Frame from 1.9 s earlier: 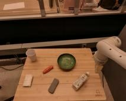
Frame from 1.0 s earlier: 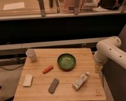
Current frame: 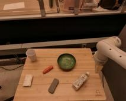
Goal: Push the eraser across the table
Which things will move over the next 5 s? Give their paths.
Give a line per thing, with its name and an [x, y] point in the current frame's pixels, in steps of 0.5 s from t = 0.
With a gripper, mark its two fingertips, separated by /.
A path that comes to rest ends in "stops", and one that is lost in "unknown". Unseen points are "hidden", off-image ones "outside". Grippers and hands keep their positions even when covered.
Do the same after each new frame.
robot's right gripper: [97, 73]/[93, 58] [97, 73]/[93, 58] [97, 73]/[93, 58] [97, 73]/[93, 58] [97, 73]/[93, 58] [96, 73]/[92, 59] [89, 75]/[84, 61] [83, 78]/[78, 63] [80, 81]/[73, 67] [78, 85]/[70, 71] [78, 86]/[70, 73]

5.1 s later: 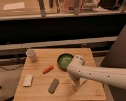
robot's right gripper: [78, 86]/[70, 73] [77, 87]/[69, 74] [77, 88]/[69, 75] [75, 86]/[70, 79] [74, 84]/[72, 81] [73, 83]/[72, 83] [72, 83]/[71, 82] [70, 82]/[69, 82] [67, 82]/[66, 81] [64, 82]/[64, 81] [62, 82]/[61, 81]

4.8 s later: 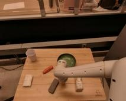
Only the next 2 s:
gray eraser: [54, 86] [53, 86] [53, 87] [51, 87] [50, 88]
robot's right gripper: [63, 82]/[62, 81] [60, 82]/[60, 81] [58, 81]/[58, 81] [57, 81]/[57, 81] [54, 81]/[53, 80]

